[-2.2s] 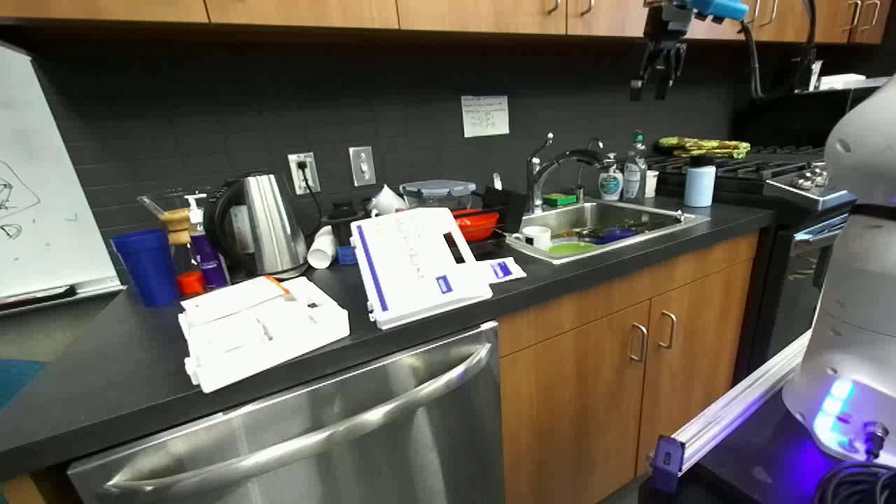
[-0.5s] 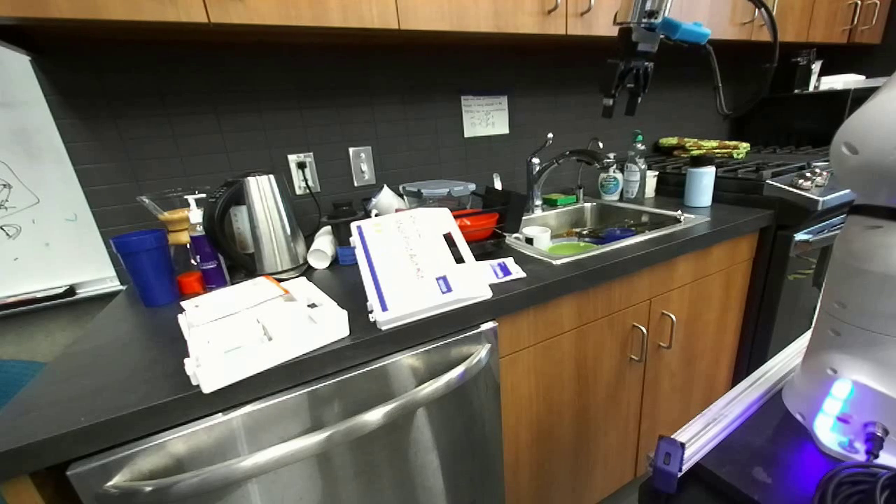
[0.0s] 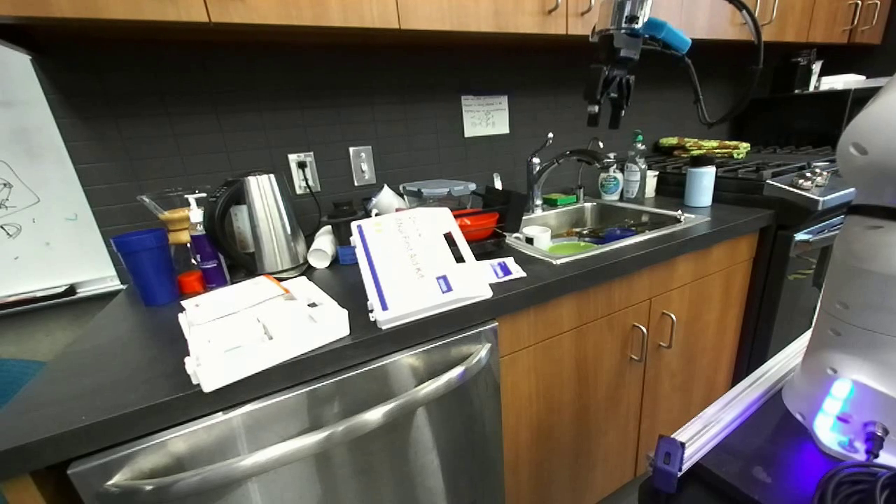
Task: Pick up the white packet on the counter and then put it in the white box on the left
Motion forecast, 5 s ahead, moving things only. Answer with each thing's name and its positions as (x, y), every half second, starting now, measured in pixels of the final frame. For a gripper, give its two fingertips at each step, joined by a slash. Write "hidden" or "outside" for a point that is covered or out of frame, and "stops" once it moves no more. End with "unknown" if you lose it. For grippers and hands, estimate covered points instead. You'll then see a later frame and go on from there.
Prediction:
robot gripper: (592, 126)/(615, 129) (579, 142)/(601, 152) (556, 165)/(581, 178) (528, 193)/(553, 200) (523, 216)/(549, 215) (525, 236)/(552, 228) (528, 249)/(555, 236) (528, 251)/(556, 238) (526, 251)/(556, 238) (506, 248)/(540, 235) (500, 245)/(538, 232)

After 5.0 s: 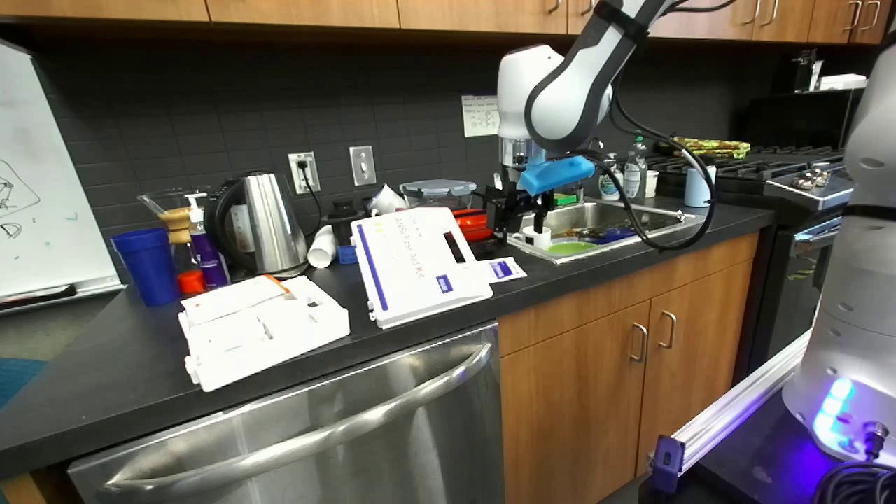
white packet with blue label: (491, 272) (491, 272) (491, 272) (491, 272) (491, 272) (491, 272) (491, 271) (488, 269) (490, 265) (499, 256) (507, 242)
robot gripper: (500, 245)/(538, 232) (494, 255)/(532, 242) (490, 263)/(528, 251) (487, 269)/(525, 257) (485, 271)/(521, 260) (485, 274)/(521, 263) (486, 274)/(512, 265) (490, 271)/(500, 265) (496, 267)/(501, 263) (506, 258)/(510, 254) (516, 244)/(520, 241)

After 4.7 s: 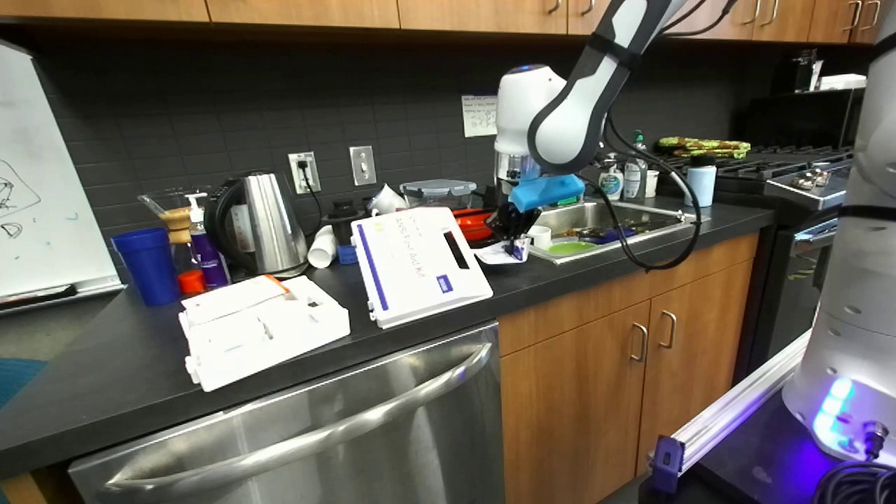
white packet with blue label: (503, 252) (509, 237) (512, 222) (491, 208) (469, 194) (433, 196) (393, 213) (362, 227) (337, 246) (312, 267) (272, 288)
robot gripper: (510, 255)/(514, 251) (519, 239)/(523, 236) (523, 224)/(528, 221) (500, 210)/(505, 207) (477, 196)/(482, 193) (441, 196)/(446, 193) (404, 208)/(408, 204) (373, 216)/(377, 211) (347, 235)/(351, 231) (321, 256)/(325, 252) (281, 280)/(287, 275)

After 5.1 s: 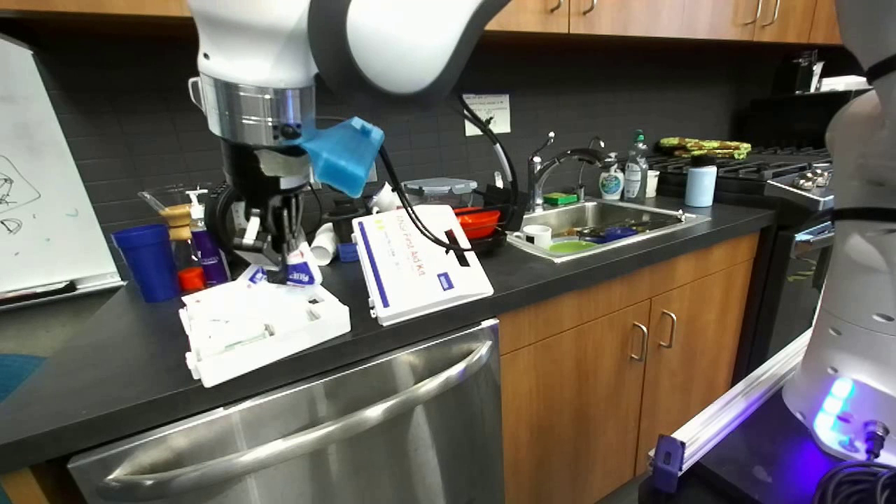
white packet with blue label: (266, 291) (237, 296) (229, 280) (237, 270) (242, 293) (242, 309) (237, 319) stops
robot gripper: (276, 283)/(281, 279) (258, 287)/(264, 283) (249, 271)/(255, 267) (259, 266)/(265, 262) (262, 287)/(268, 283) (264, 298)/(273, 292) (254, 298)/(278, 281) (239, 282)/(287, 255) (240, 250)/(297, 220) (303, 216)/(329, 205) (406, 197)/(422, 186)

